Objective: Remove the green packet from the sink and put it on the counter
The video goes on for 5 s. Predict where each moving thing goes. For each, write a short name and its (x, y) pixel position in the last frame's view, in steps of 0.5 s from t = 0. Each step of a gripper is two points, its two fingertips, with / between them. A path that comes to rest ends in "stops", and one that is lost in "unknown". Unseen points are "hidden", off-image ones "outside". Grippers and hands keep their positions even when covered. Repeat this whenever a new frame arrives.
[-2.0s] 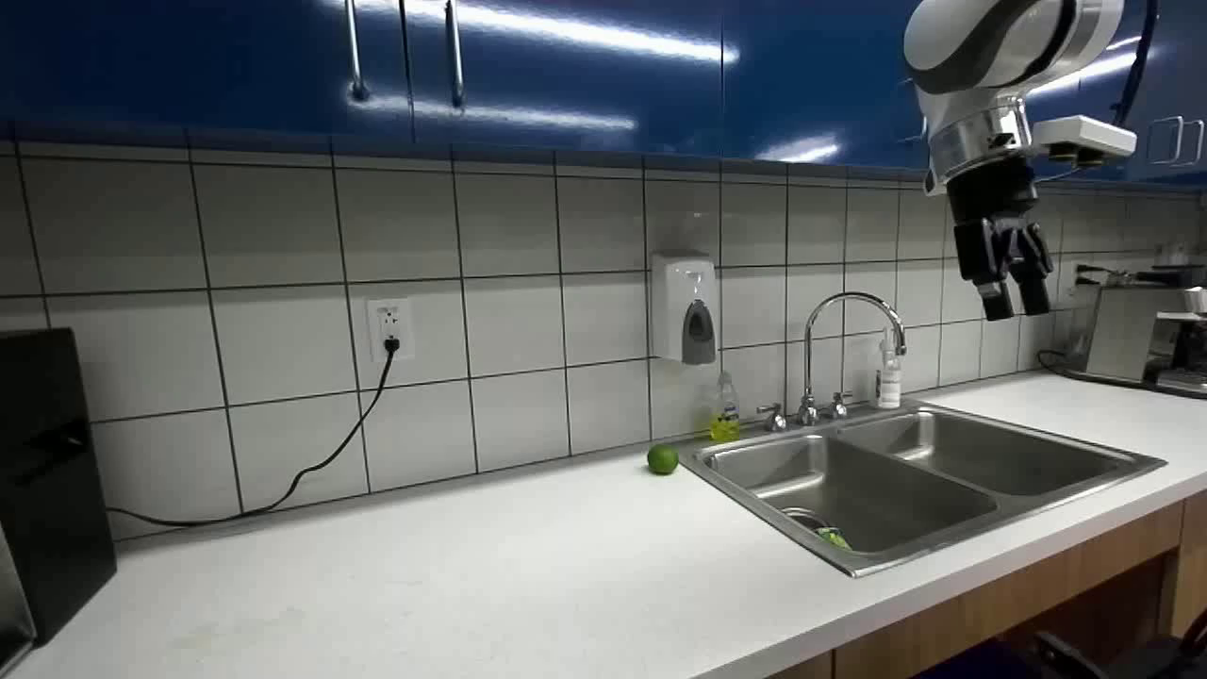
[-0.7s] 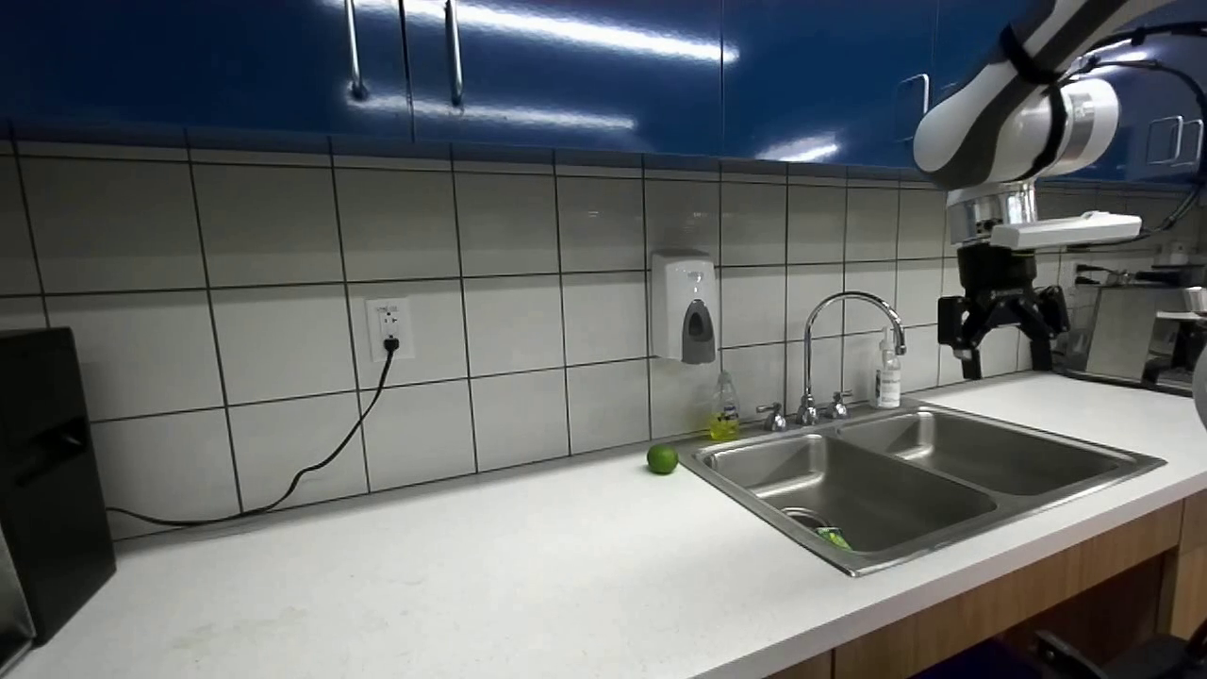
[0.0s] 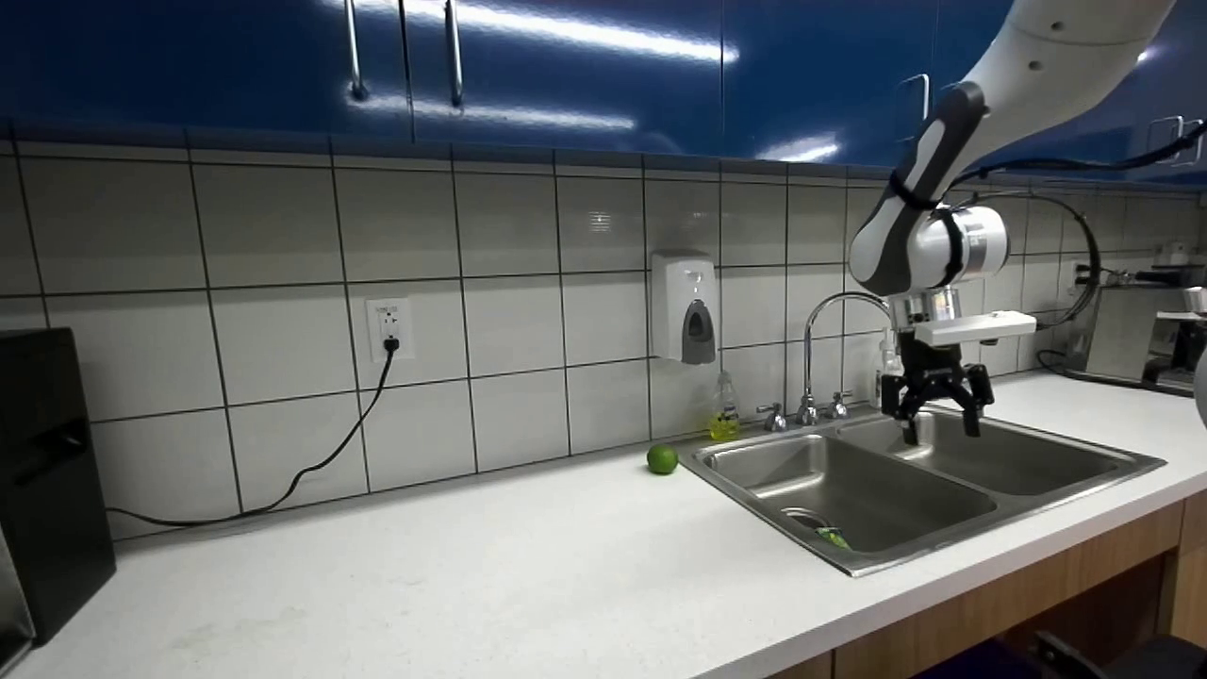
gripper: (971, 434)/(917, 443) (917, 463)/(871, 476) (886, 489)/(844, 503) (881, 504)/(841, 520) (881, 504)/(841, 519) (883, 515)/(838, 527) (878, 528)/(831, 538) (866, 532)/(819, 541) stops

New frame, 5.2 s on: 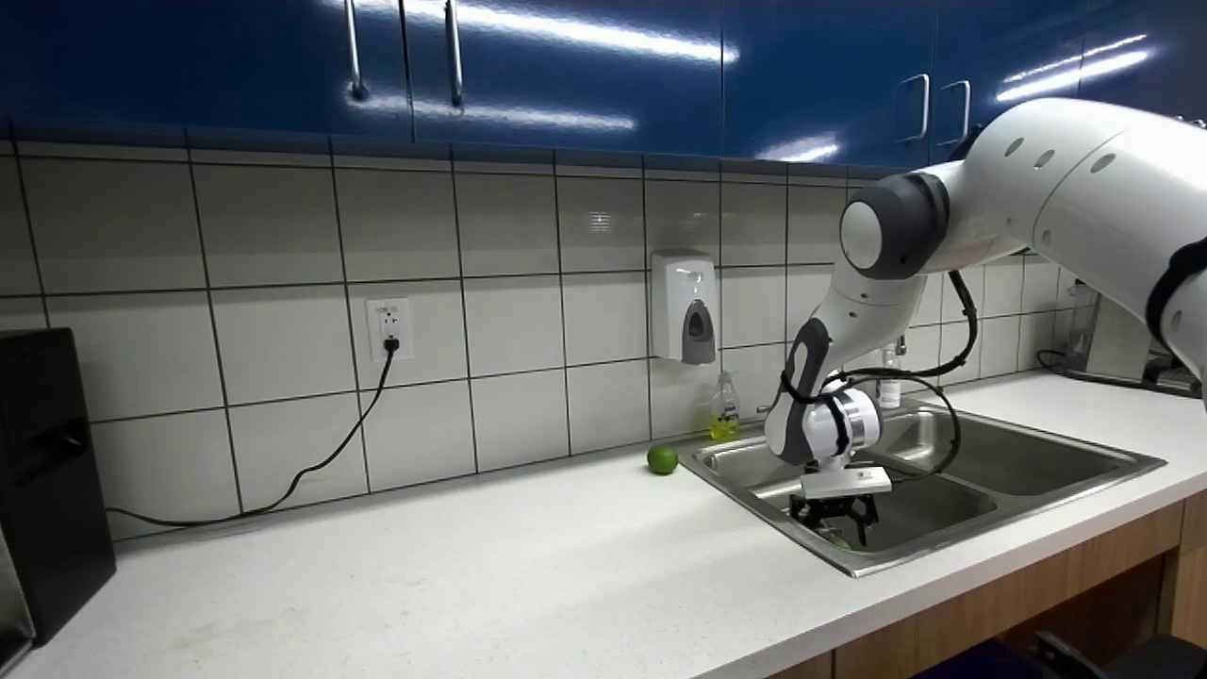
gripper: (861, 542)/(814, 549) (866, 542)/(819, 548) (870, 542)/(822, 547) (872, 544)/(824, 549) (878, 545)/(829, 550) (880, 542)/(831, 548) (877, 540)/(829, 548) (874, 542)/(827, 550) (873, 545)/(829, 553) (859, 549)/(840, 553) (857, 546)/(840, 549)

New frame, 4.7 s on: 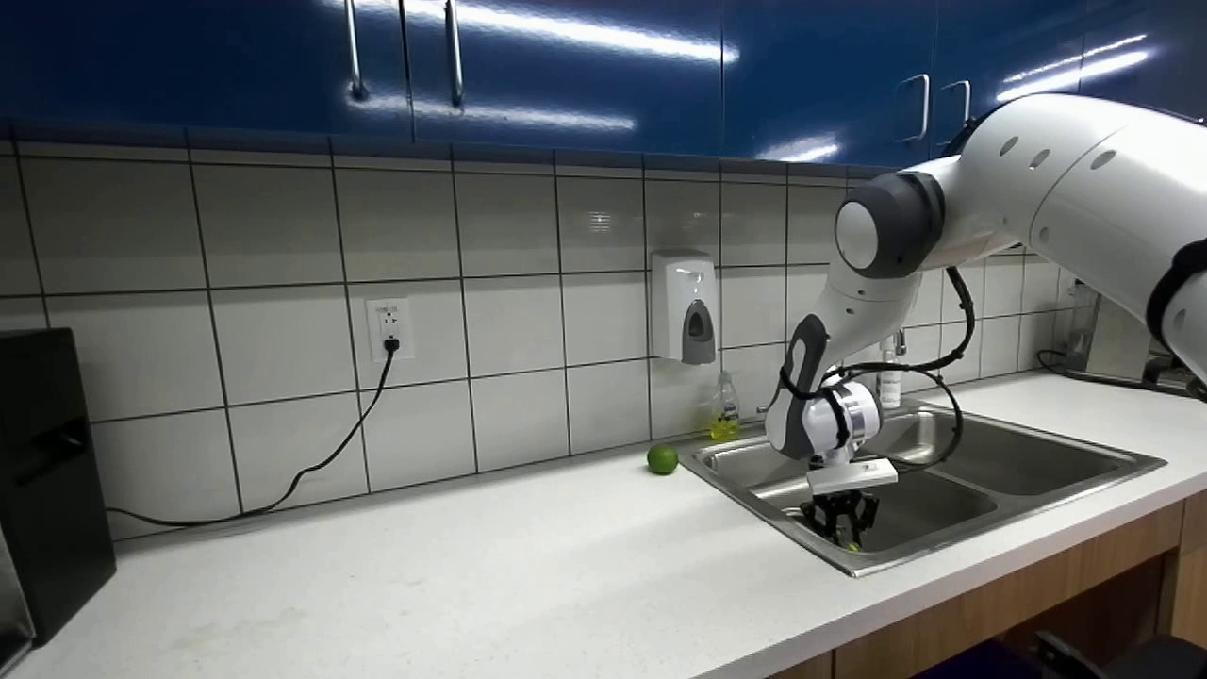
green snack packet: (849, 545) (849, 534) (845, 502) (845, 479) (841, 470) (802, 487) (760, 512) (733, 531) (731, 539) stops
gripper: (858, 549)/(840, 552) (854, 534)/(837, 537) (847, 497)/(831, 501) (846, 473)/(830, 478) (838, 463)/(822, 469) (800, 480)/(788, 490) (759, 502)/(749, 514) (735, 527)/(727, 542) (732, 533)/(724, 550) (735, 517)/(717, 555) (734, 490)/(714, 527)

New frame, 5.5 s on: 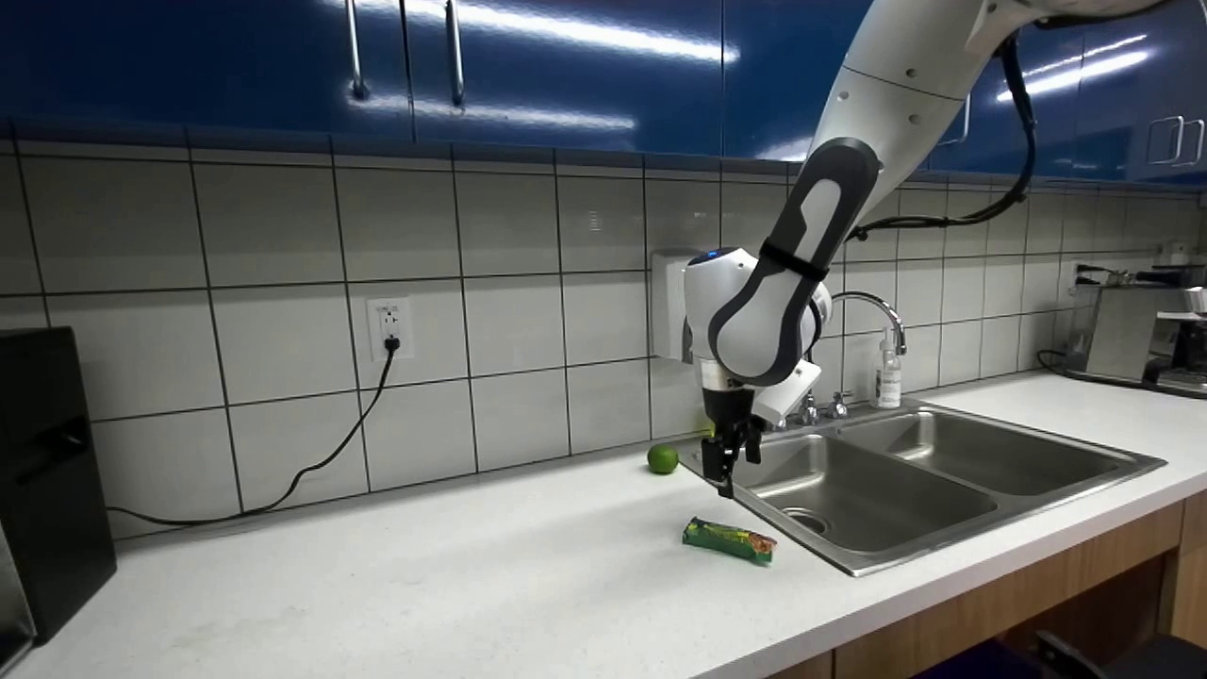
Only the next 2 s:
gripper: (749, 462)/(727, 495) (782, 461)/(747, 483) (773, 468)/(733, 485) (804, 475)/(765, 494) (845, 475)/(810, 500)

